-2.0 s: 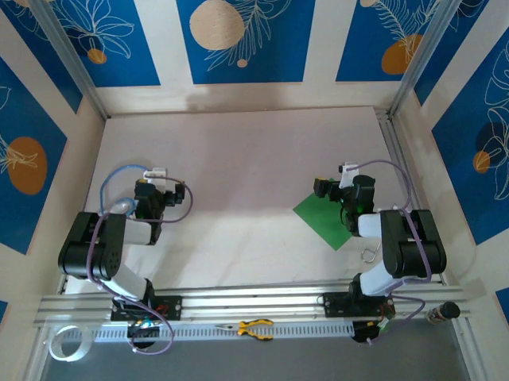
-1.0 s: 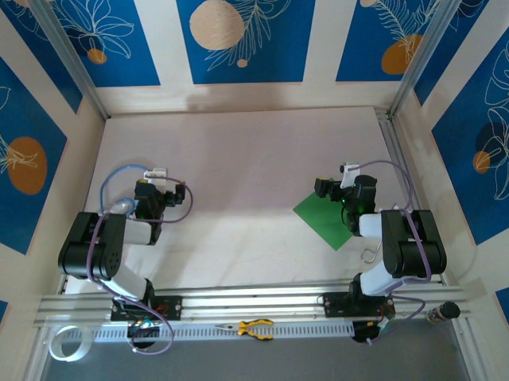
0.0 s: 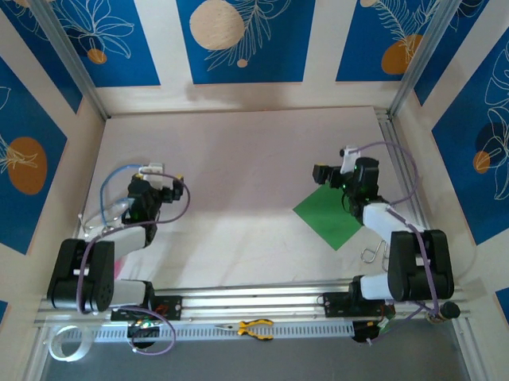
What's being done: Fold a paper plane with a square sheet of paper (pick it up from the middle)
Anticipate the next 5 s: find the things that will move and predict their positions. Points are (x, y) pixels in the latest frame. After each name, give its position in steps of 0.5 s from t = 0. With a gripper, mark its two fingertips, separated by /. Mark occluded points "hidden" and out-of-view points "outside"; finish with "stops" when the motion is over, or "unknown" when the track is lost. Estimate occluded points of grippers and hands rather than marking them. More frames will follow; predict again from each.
green square paper sheet: (333, 213) (333, 213) (333, 213) (333, 213) (325, 211) (325, 211) (299, 207) (265, 209) (250, 215) (241, 218) (241, 218)
robot's left gripper: (148, 175)/(176, 177) (148, 172)/(175, 168) (166, 188)/(189, 183) (146, 194)/(173, 186) (151, 187)/(177, 181) (157, 187)/(182, 182) (156, 188)/(182, 183) (155, 190)/(181, 184) (158, 190)/(183, 184) (167, 192)/(189, 185) (202, 204)/(224, 202)
robot's right gripper: (319, 166)/(344, 165) (328, 178)/(345, 194) (319, 195)/(335, 214) (301, 200)/(320, 215) (281, 205)/(302, 214) (305, 192)/(326, 204) (273, 201)/(295, 207) (238, 210)/(260, 210) (223, 220)/(244, 218) (221, 214)/(242, 210) (275, 191)/(300, 197)

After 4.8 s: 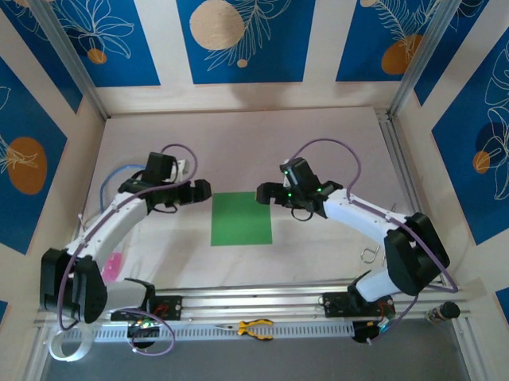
robot's left gripper: (186, 198)/(208, 193) (213, 206)/(240, 206) (224, 215)/(249, 215) (228, 220)/(253, 222) (227, 213)/(252, 213) (227, 216)/(252, 216) (228, 217)/(253, 217) stops
robot's right gripper: (261, 195)/(286, 197) (279, 199)/(302, 206) (277, 200)/(300, 207) (281, 204)/(304, 212) (280, 206)/(303, 213) (279, 207)/(301, 214) stops

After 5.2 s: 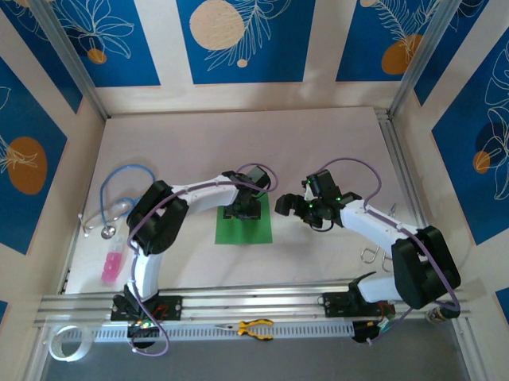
green square paper sheet: (243, 217) (243, 217) (245, 216) (249, 215) (252, 213) (255, 210) (266, 202) (268, 204) (268, 209) (267, 214) (266, 216)
robot's left gripper: (233, 216)/(252, 216) (237, 215)/(248, 216) (241, 215)/(250, 215) (244, 213)/(254, 213) (247, 212)/(257, 211) (250, 209)/(259, 207) (256, 199)/(265, 196) (260, 202)/(268, 198) (259, 210)/(267, 206) (259, 213)/(266, 209) (256, 215)/(264, 211)
robot's right gripper: (279, 210)/(302, 218) (282, 206)/(306, 214) (288, 203)/(311, 213) (289, 203)/(312, 214) (287, 203)/(310, 214) (290, 197)/(311, 209) (291, 194)/(310, 208) (289, 193)/(307, 207) (283, 195)/(301, 209) (279, 195)/(297, 208) (277, 198)/(295, 211)

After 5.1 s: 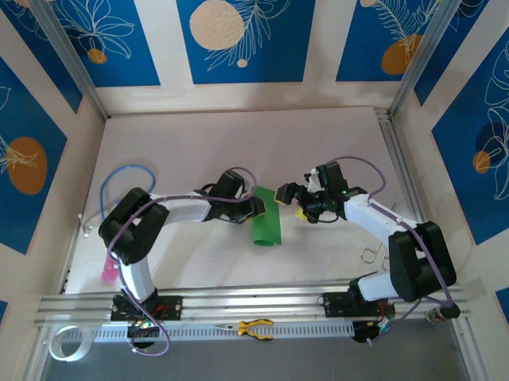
robot's left gripper: (254, 216)/(263, 211) (246, 218)/(259, 213) (242, 218)/(256, 213) stops
robot's right gripper: (276, 200)/(295, 213) (276, 200)/(294, 213) (275, 201)/(294, 213) (273, 204)/(288, 215) (274, 208)/(284, 215) (275, 210)/(282, 216) (275, 211)/(282, 216) (275, 211)/(282, 216) (277, 215)/(280, 216) (272, 221)/(273, 221) (268, 218)/(269, 218)

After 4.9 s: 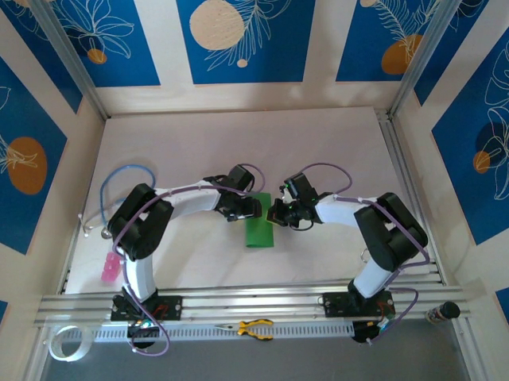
robot's left gripper: (242, 218)/(257, 216) (242, 218)/(257, 216) (242, 216)/(258, 213) (244, 205)/(248, 204) (257, 208)/(257, 208) (255, 214)/(255, 214) (251, 223)/(251, 223) (255, 219)/(256, 219) (249, 232)/(250, 231) (250, 229)/(251, 229) (250, 236)/(251, 235)

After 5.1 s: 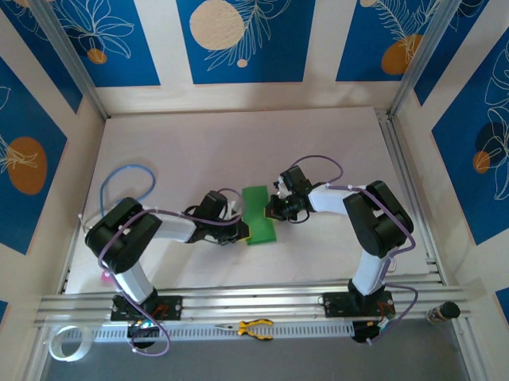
robot's left gripper: (250, 236)/(250, 236) (253, 230)/(253, 230) (250, 241)/(250, 241) (243, 247)/(244, 247) (247, 208)/(247, 208) (250, 208)/(251, 208) (248, 214)/(248, 213) (246, 204)/(246, 204) (245, 205)/(245, 205) (247, 199)/(247, 199) (245, 199)/(245, 199)

